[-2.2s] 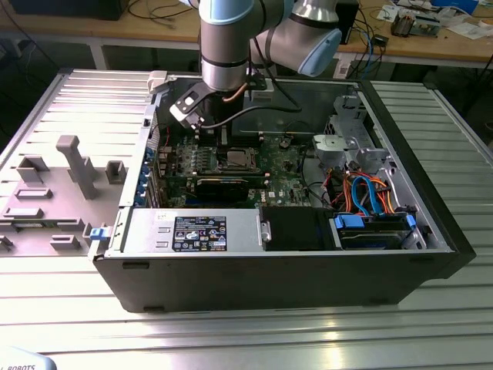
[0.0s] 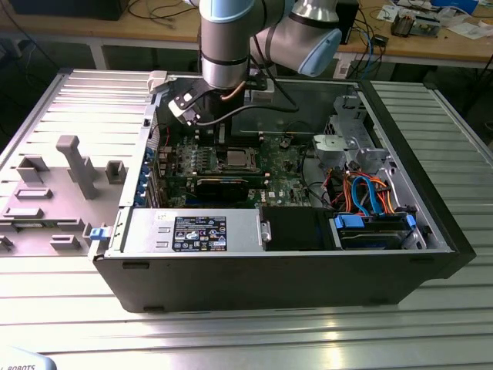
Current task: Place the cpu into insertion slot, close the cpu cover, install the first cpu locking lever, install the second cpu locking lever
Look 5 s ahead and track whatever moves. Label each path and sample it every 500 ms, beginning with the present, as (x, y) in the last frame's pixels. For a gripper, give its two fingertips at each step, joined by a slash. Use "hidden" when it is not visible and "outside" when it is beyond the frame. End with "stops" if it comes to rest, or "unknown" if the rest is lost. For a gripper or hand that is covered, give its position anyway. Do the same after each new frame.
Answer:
gripper: (222, 156)/(222, 156) (222, 157)/(222, 157) (221, 158)/(221, 157) (221, 158)/(221, 157) (221, 157)/(221, 157) (221, 156)/(221, 156) (231, 155)/(231, 155) stops

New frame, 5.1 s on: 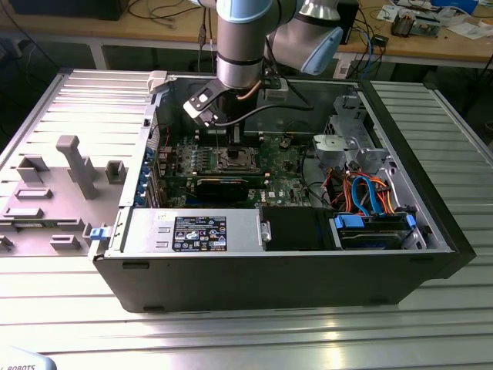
gripper: (233, 155)/(233, 155) (233, 153)/(233, 152) (233, 149)/(233, 149) (233, 145)/(233, 145) (234, 140)/(233, 140) (234, 136)/(234, 136) (234, 131)/(234, 131) (235, 127)/(235, 127) stops

